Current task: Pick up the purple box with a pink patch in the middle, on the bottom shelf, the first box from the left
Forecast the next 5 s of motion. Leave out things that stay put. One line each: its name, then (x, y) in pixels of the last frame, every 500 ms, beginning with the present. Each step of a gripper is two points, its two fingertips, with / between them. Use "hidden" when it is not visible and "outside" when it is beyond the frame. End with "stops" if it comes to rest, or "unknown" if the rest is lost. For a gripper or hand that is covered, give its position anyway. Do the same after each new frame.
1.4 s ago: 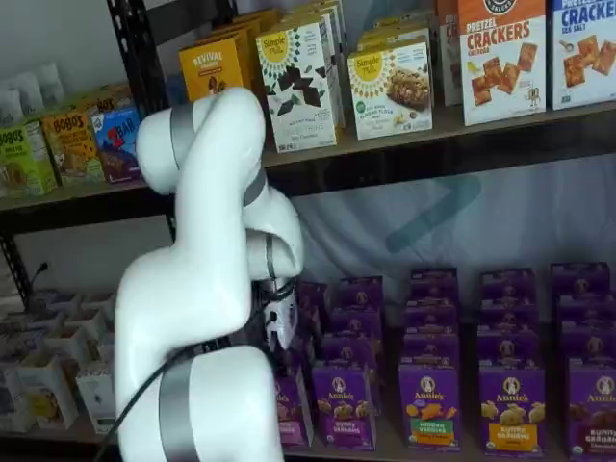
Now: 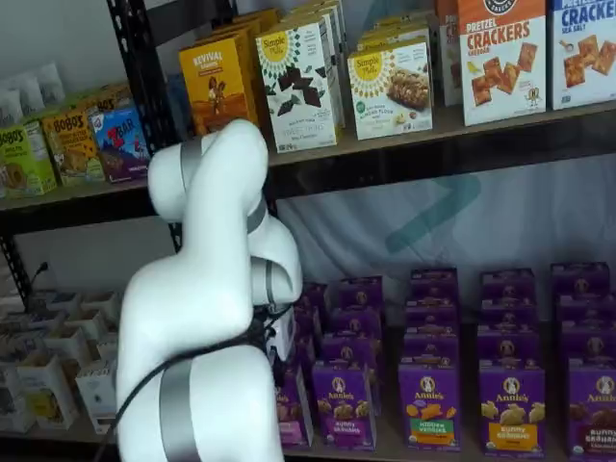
purple box with pink patch: (282, 407) (282, 407) (282, 407) (282, 407) (282, 407) (282, 407) (282, 407) (282, 408) (280, 411) (274, 414) (269, 416)
gripper: (282, 383)/(291, 353) (286, 390)/(296, 363) (288, 397)/(298, 369) (286, 398)/(296, 370) (285, 395)/(294, 372) (283, 396)/(291, 376) (283, 396)/(289, 381) (284, 396)/(288, 384) (283, 396)/(287, 385) (279, 396)/(283, 385) (271, 392)/(275, 381)

